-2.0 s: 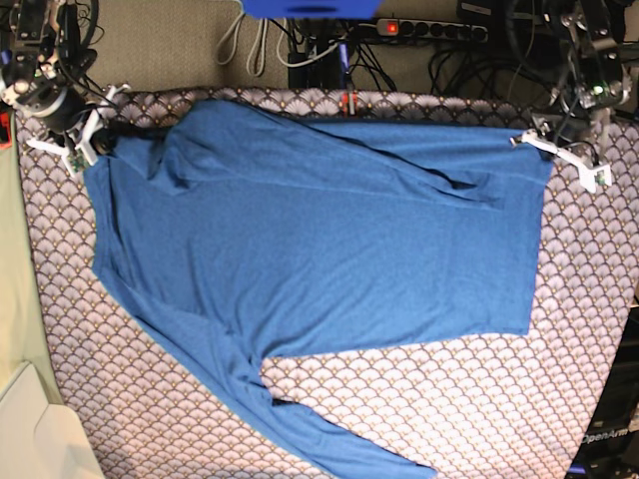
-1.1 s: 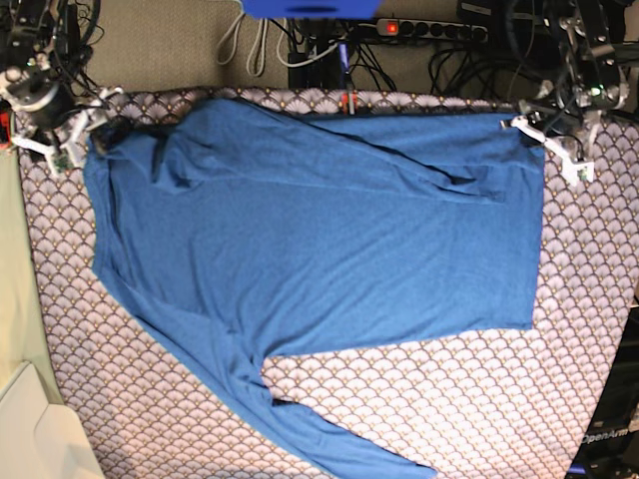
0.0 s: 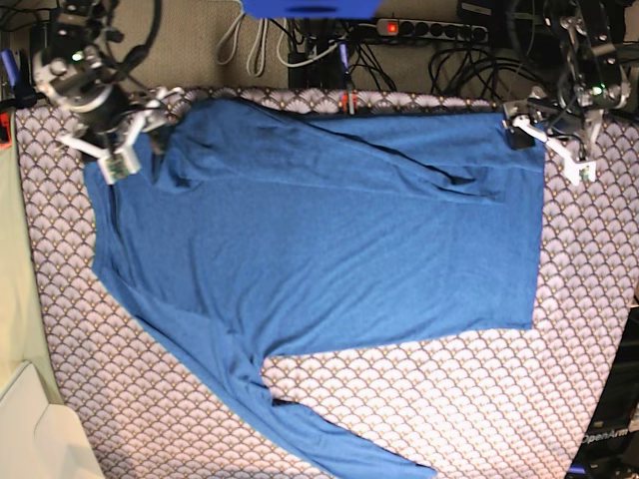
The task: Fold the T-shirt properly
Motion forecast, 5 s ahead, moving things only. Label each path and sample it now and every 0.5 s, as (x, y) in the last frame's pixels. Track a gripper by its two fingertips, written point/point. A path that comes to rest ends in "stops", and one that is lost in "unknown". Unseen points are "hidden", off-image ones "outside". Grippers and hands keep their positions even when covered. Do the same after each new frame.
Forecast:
robot's left gripper: (551, 138)/(511, 144) (551, 143)/(511, 148) (551, 143)/(511, 149) (550, 143)/(510, 149) (550, 143)/(511, 149) (550, 143)/(511, 149) (550, 143)/(511, 149) (561, 157)/(520, 163) (598, 281)/(560, 298) (555, 319)/(518, 332) (541, 306)/(502, 318)
robot's right gripper: (162, 148)/(131, 162) (181, 144)/(150, 159) (186, 146)/(156, 161) (187, 155)/(175, 161) (183, 172)/(181, 173) (176, 191)/(174, 192) (179, 194)/(173, 197) (174, 203)/(140, 221) (152, 299)/(120, 313) (151, 333)/(122, 341) (139, 308)/(110, 312)

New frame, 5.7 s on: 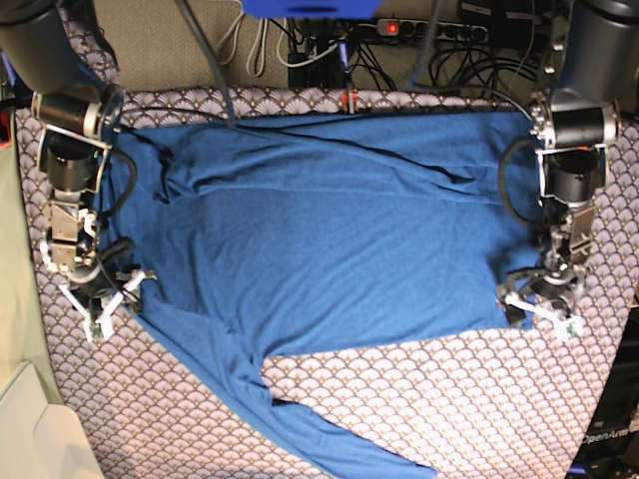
blue long-sleeved T-shirt: (308, 250) (308, 250) (308, 250) (307, 250) (306, 250) (306, 248) (307, 243) (309, 239) stops
robot's left gripper: (544, 310)/(505, 323) (521, 313)/(481, 323) (510, 314)/(508, 314) (509, 314)/(508, 314) (509, 314)/(507, 314) (509, 320)/(507, 320) (523, 308)/(521, 308) (537, 306)/(535, 307) (529, 306)/(527, 306) stops
robot's right gripper: (142, 307)/(117, 310) (144, 307)/(119, 310) (134, 308)/(133, 309) (134, 308)/(133, 309) (121, 310)/(119, 310) (119, 311)/(117, 311) (111, 298)/(110, 298) (100, 287)/(98, 287) (96, 294)/(95, 293) (133, 301)/(117, 304) (155, 311)/(134, 313)

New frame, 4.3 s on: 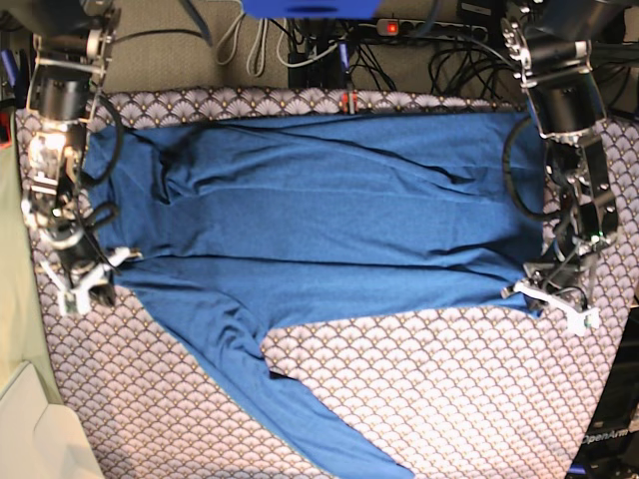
blue long-sleeved T-shirt: (310, 237) (310, 237) (310, 237) (310, 237) (310, 237) (305, 237) (302, 232) (301, 226) (297, 220) (294, 217) (291, 214)
robot's left gripper: (530, 306)/(528, 307) (530, 305)/(528, 306) (530, 305)/(528, 305) (530, 305)/(528, 305) (531, 306)/(529, 306) (531, 307)/(529, 308) (531, 295)/(529, 295) (531, 277)/(529, 278) (537, 262)/(535, 263) (528, 242)/(526, 242) (535, 229)/(533, 229)
robot's right gripper: (114, 303)/(112, 304) (150, 318)/(129, 321) (156, 311)/(135, 313) (165, 301)/(145, 304) (144, 298)/(143, 298) (121, 301)/(119, 301) (116, 285)/(114, 285) (119, 258)/(118, 259) (109, 235)/(108, 235) (110, 225)/(109, 226) (112, 210)/(111, 211)

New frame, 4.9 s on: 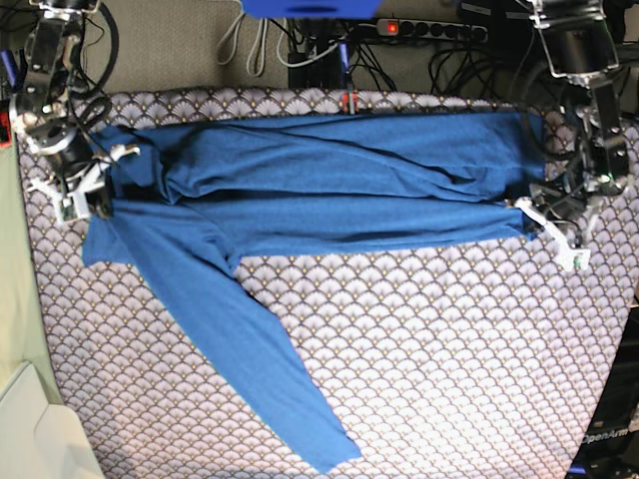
robot's left gripper: (528, 228)/(526, 228) (539, 229)/(536, 229) (536, 216)/(534, 216) (539, 207)/(523, 208) (545, 201)/(520, 200) (557, 203)/(507, 200) (557, 202)/(508, 200) (556, 208)/(505, 205) (564, 204)/(514, 207) stops
robot's right gripper: (112, 214)/(110, 215) (102, 212)/(101, 212) (100, 201)/(98, 201) (103, 198)/(94, 200) (94, 207)/(67, 214) (130, 316)/(103, 326) (197, 348)/(173, 353) (200, 328)/(177, 330) (216, 327)/(194, 330) (205, 332)/(203, 332) (227, 315)/(226, 316)

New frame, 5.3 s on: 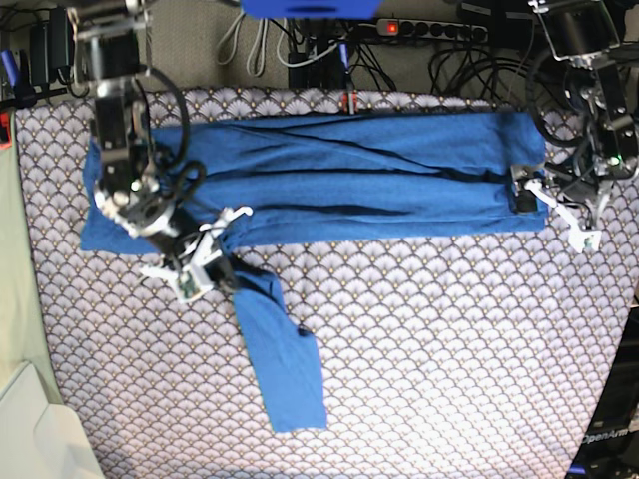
robot's left gripper: (561, 205)/(512, 207) (560, 194)/(510, 194) (561, 194)/(511, 194) (560, 191)/(510, 191) (564, 207)/(512, 206) (570, 275)/(513, 273) (375, 379)/(318, 358) (340, 349)/(285, 339) (292, 343)/(239, 324) (297, 328)/(245, 308) (300, 325)/(248, 304)
robot's right gripper: (237, 287)/(236, 288) (268, 224)/(266, 225) (311, 194)/(309, 195) (323, 173)/(322, 174) (326, 166)/(319, 172) (334, 152)/(313, 168) (267, 183)/(244, 197) (254, 201)/(230, 215) (257, 203)/(233, 217) (259, 213)/(234, 228) (259, 214)/(233, 230)

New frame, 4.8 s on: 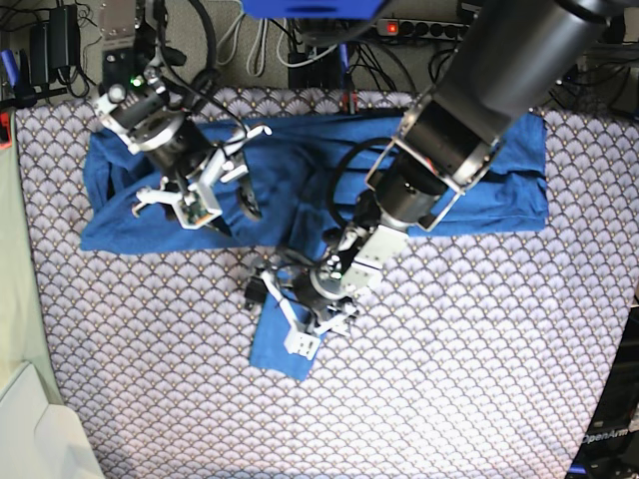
blue long-sleeved T-shirt: (310, 194) (310, 194) (310, 194) (310, 194) (310, 194) (310, 193) (310, 193) (312, 189) (314, 185) stops
robot's left gripper: (300, 325)/(249, 305) (305, 322)/(254, 303) (309, 324)/(258, 303) (296, 323)/(246, 302) (294, 321)/(244, 300) (278, 308)/(266, 303) (274, 326)/(272, 326) (301, 322)/(299, 322) (395, 293)/(393, 293) (439, 229)/(437, 229) (461, 202)/(459, 202)
robot's right gripper: (259, 215)/(233, 230) (258, 217)/(233, 232) (258, 222)/(232, 238) (258, 224)/(232, 240) (257, 228)/(231, 243) (237, 252)/(209, 264) (233, 257)/(206, 269) (232, 261)/(205, 273) (221, 275)/(193, 287) stops

